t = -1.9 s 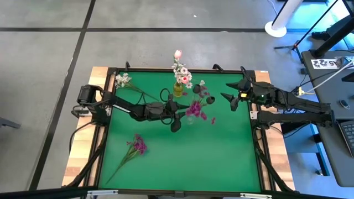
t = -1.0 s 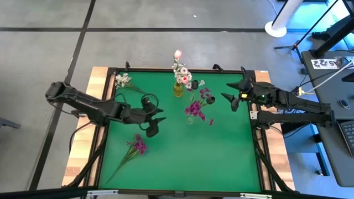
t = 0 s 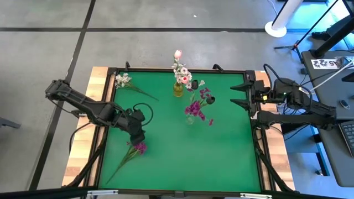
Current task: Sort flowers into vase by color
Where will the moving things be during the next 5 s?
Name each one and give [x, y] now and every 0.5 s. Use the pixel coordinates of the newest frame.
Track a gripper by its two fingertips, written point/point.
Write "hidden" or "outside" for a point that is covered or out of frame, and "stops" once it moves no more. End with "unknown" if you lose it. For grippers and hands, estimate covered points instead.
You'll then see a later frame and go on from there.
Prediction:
white flower bunch: [132, 86] [132, 86] [132, 86] [132, 86] [132, 86] [132, 86] [132, 86] [132, 88] [133, 94] stops
robot's left gripper: [142, 126]/[144, 132] [132, 118]/[135, 124] [133, 100]/[137, 105] [135, 84]/[141, 86] [135, 88]/[140, 90] [142, 85]/[148, 86] [140, 85]/[145, 86] [144, 94]/[149, 95] [138, 108]/[142, 111] [134, 100]/[140, 101] [130, 102]/[137, 101]

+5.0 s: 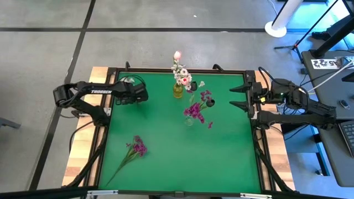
white flower bunch: [133, 94] [134, 94] [137, 93] [150, 85] [164, 77] [180, 73] [186, 75] [189, 76] [185, 74] [170, 68] [161, 64]
robot's left gripper: [130, 102]/[137, 101] [131, 101]/[138, 99] [135, 101]/[138, 101] [149, 97]/[149, 97] [164, 85]/[165, 85] [176, 85]/[177, 85] [181, 87]/[181, 87] [188, 90]/[188, 91] [185, 90]/[186, 91] [172, 78]/[173, 78] [166, 74]/[167, 74]

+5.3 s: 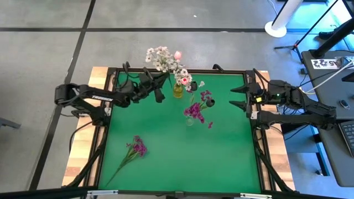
white flower bunch: [162, 64] [163, 65] [162, 64] [163, 66] [162, 63] [167, 62] [169, 61] [170, 61] [171, 62] [175, 68] [177, 71]
robot's left gripper: [169, 73]/[169, 74] [170, 74]/[170, 74] [170, 75]/[170, 75] [170, 76]/[171, 76] [169, 73]/[169, 73] [172, 71]/[172, 72] [175, 71]/[175, 71] [175, 70]/[175, 71] [175, 70]/[175, 70] [177, 73]/[177, 73] [179, 79]/[179, 80]

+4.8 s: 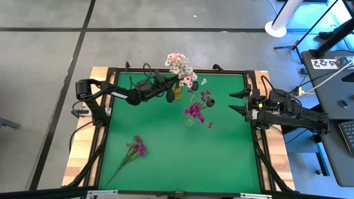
robot's left gripper: [179, 78]/[179, 78] [178, 83]/[179, 83] [178, 83]/[180, 86] [173, 82]/[177, 88] [163, 97]/[166, 103] [151, 109]/[154, 116] [143, 114]/[146, 120] [121, 139]/[124, 145] [118, 154]/[123, 161] [122, 156]/[128, 163] [121, 157]/[128, 164]

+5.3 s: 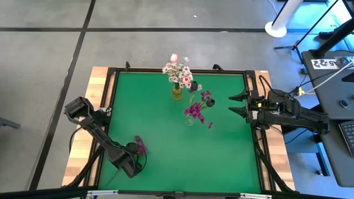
purple flower bunch: [131, 155] [146, 149] [160, 142] [174, 138] [193, 140] [199, 126] [194, 120] [179, 110] [171, 101] [173, 98] [175, 97]
robot's left gripper: [124, 159]/[129, 163] [144, 155]/[144, 155] [163, 140]/[163, 140] [181, 139]/[181, 139] [197, 144]/[197, 144] [206, 132]/[206, 132] [206, 127]/[206, 127] [184, 115]/[184, 116] [178, 103]/[178, 103] [181, 101]/[181, 101] [183, 100]/[183, 101]

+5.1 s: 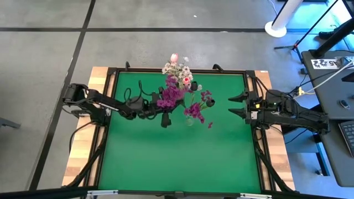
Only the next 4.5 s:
purple flower bunch: [175, 97] [178, 97] [188, 102] [188, 103] [185, 107] [184, 111] [182, 109] [180, 108] stops
robot's left gripper: [183, 101]/[183, 101] [186, 100]/[186, 100] [190, 103]/[190, 103] [188, 105]/[188, 106] [185, 110]/[185, 111] [184, 110]/[185, 115] [180, 107]/[182, 114] [176, 110]/[179, 118] [169, 108]/[173, 116] [158, 112]/[161, 119]

